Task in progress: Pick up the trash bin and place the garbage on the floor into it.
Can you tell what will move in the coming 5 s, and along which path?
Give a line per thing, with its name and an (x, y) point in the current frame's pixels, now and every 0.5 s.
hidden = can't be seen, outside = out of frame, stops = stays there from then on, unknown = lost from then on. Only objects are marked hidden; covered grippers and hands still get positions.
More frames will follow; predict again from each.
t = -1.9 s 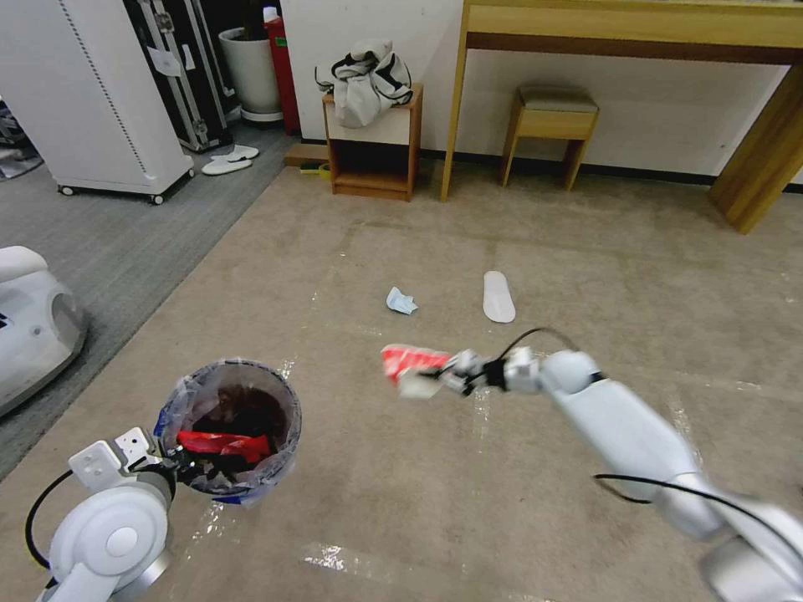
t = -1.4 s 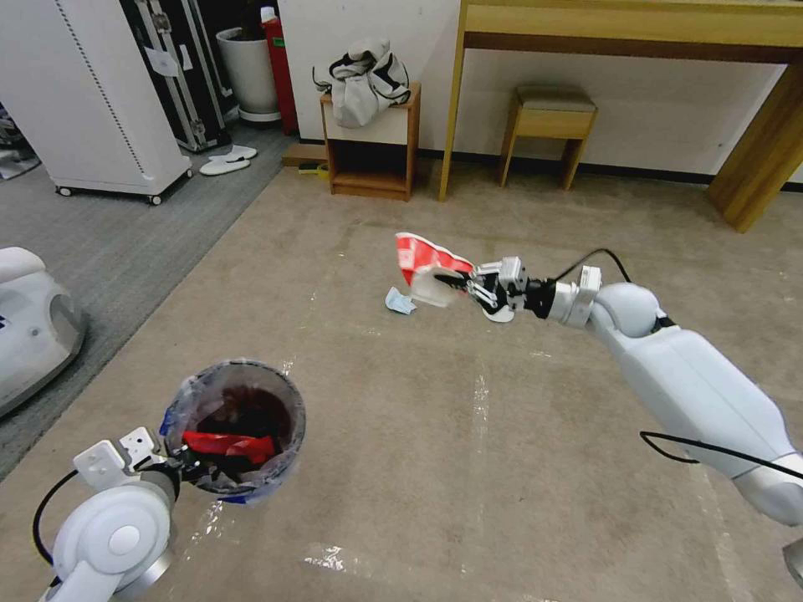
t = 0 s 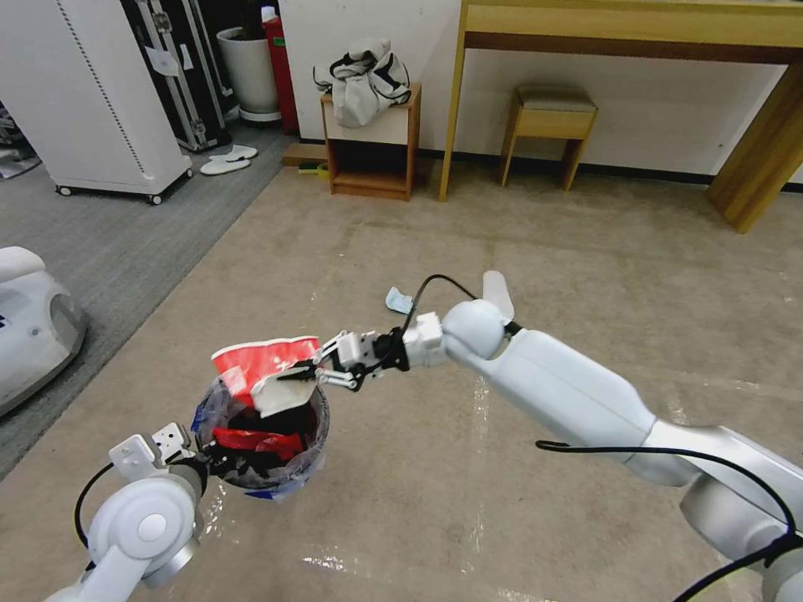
trash bin with plastic liner: (261, 430) (260, 428) (260, 428) (261, 429) (266, 429) (267, 429) (276, 427) (288, 426) (294, 422) (299, 418) (302, 415)
red and white paper bag: (267, 373) (248, 409) (253, 418) (272, 428) (276, 445) (278, 449) (287, 446) (297, 443) (303, 439) (308, 435) (311, 433)
white disposable slipper: (497, 297) (497, 297) (497, 297) (497, 297) (497, 297) (497, 297) (497, 297) (497, 297) (498, 300) (499, 303) (503, 314)
light blue face mask: (400, 301) (400, 301) (400, 301) (400, 301) (400, 301) (400, 301) (400, 301) (400, 301) (400, 304) (400, 307) (401, 319)
robot's left gripper: (213, 450) (213, 447) (209, 449) (212, 452) (216, 452) (215, 454) (234, 448) (239, 443) (250, 434) (256, 430) (254, 428)
robot's right gripper: (294, 374) (273, 409) (279, 419) (287, 410) (285, 409) (292, 323) (472, 320) (529, 347) (568, 388) (581, 398) (572, 398)

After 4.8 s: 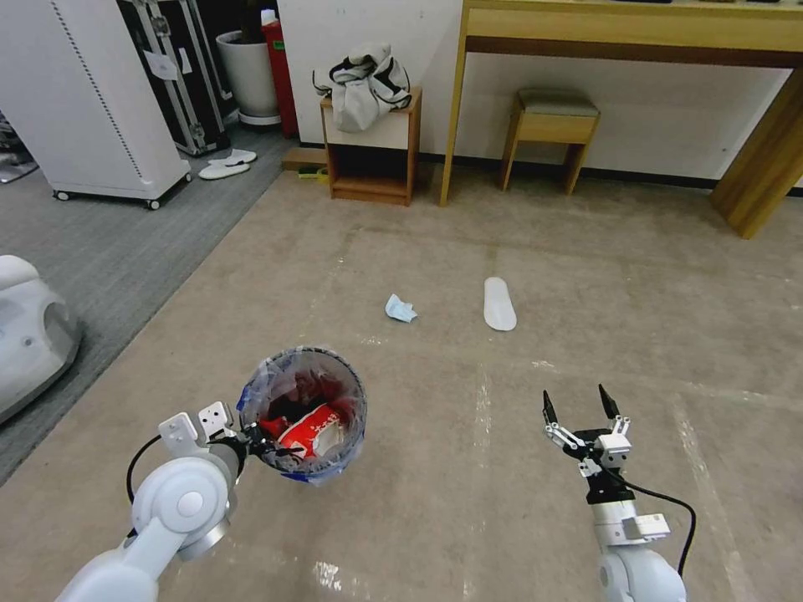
white disposable slipper: (499, 305) (508, 329) (517, 357) (528, 391) (539, 426) (541, 432) (541, 433) (541, 435) (541, 436) (544, 446) (547, 456)
light blue face mask: (400, 309) (403, 334) (405, 362) (407, 397) (408, 434) (408, 439) (407, 441) (407, 444) (406, 447) (408, 456) (409, 466)
robot's right gripper: (577, 399) (570, 398) (566, 397) (565, 397) (562, 394) (568, 387) (561, 391) (562, 393) (561, 394) (559, 391) (571, 380)

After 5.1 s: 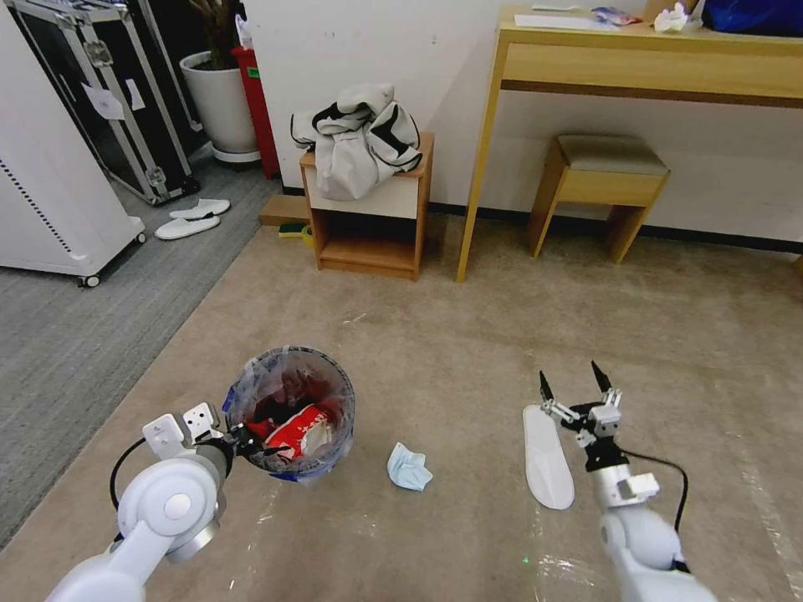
red and white paper bag: (299, 433) (297, 433) (296, 436) (296, 440) (297, 444) (299, 447) (301, 449) stops
robot's right gripper: (573, 375) (583, 365) (555, 410) (561, 421) (567, 445) (568, 467) (559, 466) (556, 466) (554, 467) (547, 467) (545, 462)

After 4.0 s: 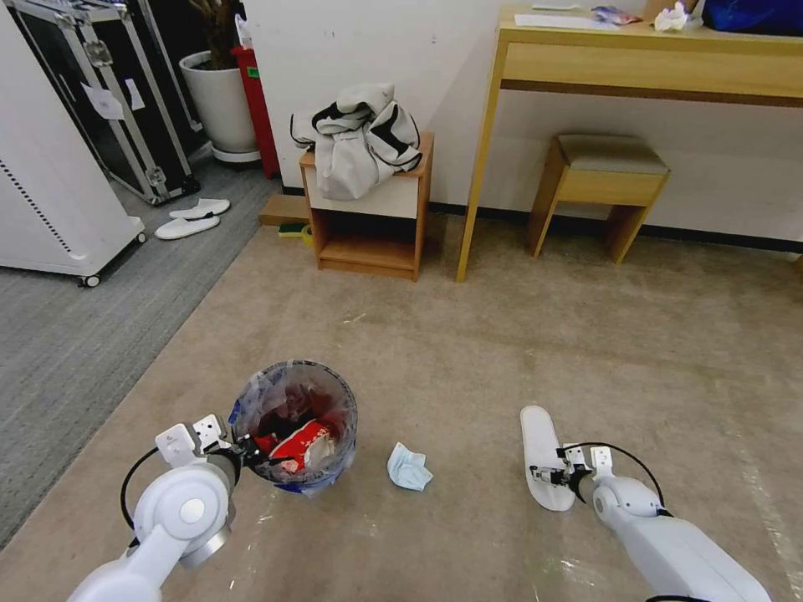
white disposable slipper: (546, 459) (544, 454) (542, 449) (563, 388) (570, 320) (503, 277) (389, 307) (324, 337) (279, 363) (254, 384) (259, 395)
robot's right gripper: (554, 467) (547, 467) (545, 462) (565, 403) (590, 331) (514, 295) (402, 338) (341, 367) (300, 392) (281, 409) (289, 413)

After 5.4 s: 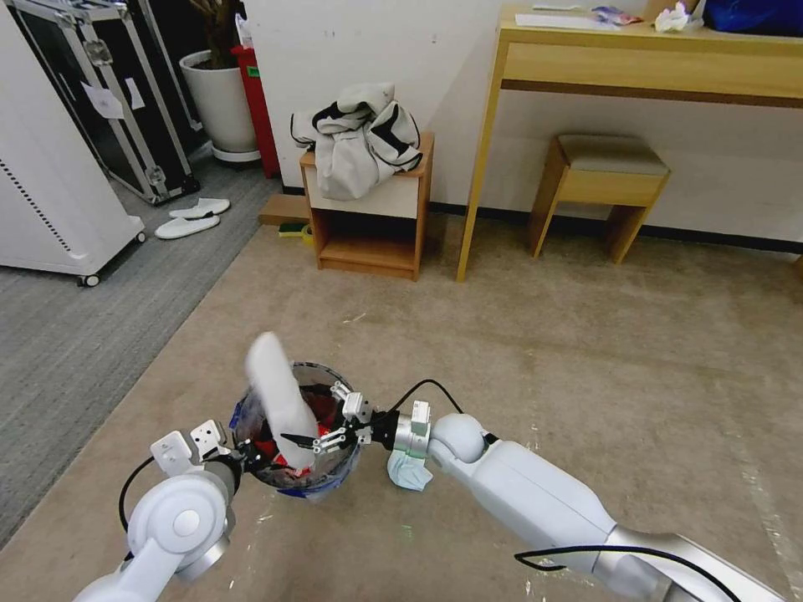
trash bin with plastic liner: (296, 430) (295, 428) (293, 428) (282, 429) (275, 430) stops
red and white paper bag: (304, 451) (302, 451) (300, 452) (290, 453) stops
white disposable slipper: (282, 400) (312, 415) (310, 416) (300, 418) stops
light blue face mask: (409, 468) (409, 468) (409, 468) (409, 468) (409, 468) (409, 468) (427, 470) (449, 474) (459, 476) stops
robot's left gripper: (248, 447) (248, 445) (247, 445) (229, 449) (224, 452) stops
robot's right gripper: (306, 411) (311, 411) (310, 396) (423, 317) (488, 327) (490, 346) (488, 348) (489, 351) (493, 347) (478, 367) (461, 412)

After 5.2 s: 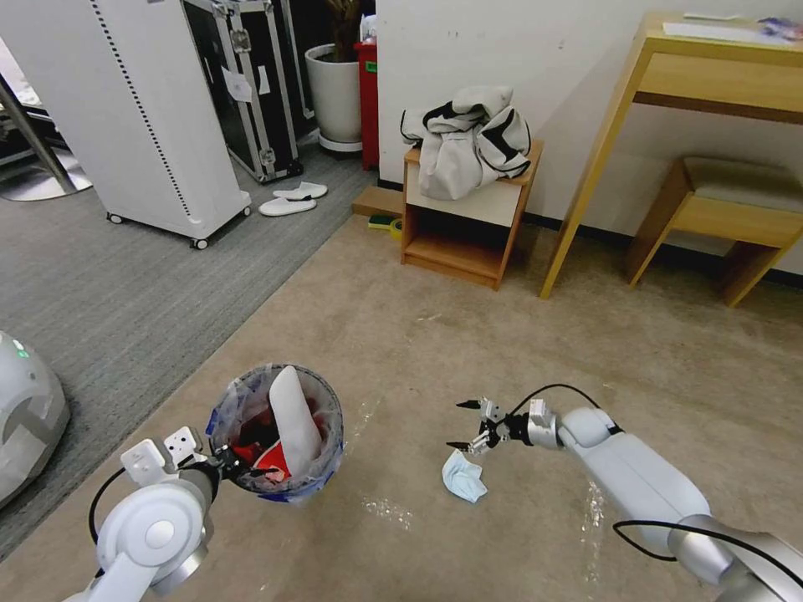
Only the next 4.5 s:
trash bin with plastic liner: (276, 433) (278, 436) (281, 436) (284, 436) (287, 436) stops
red and white paper bag: (285, 456) (286, 459) (288, 459) (291, 460) (294, 460) stops
white disposable slipper: (295, 420) (297, 423) (300, 424) (302, 425) (305, 425) stops
light blue face mask: (463, 477) (463, 477) (462, 477) (461, 477) (460, 478) (460, 476) (455, 472) (460, 462) (476, 420) (478, 344)
robot's left gripper: (227, 454) (229, 455) (233, 456) (236, 455) stops
robot's right gripper: (462, 423) (467, 443) (461, 452) (460, 464) (459, 477) (461, 479) (454, 474) (461, 466) (478, 418) (477, 337)

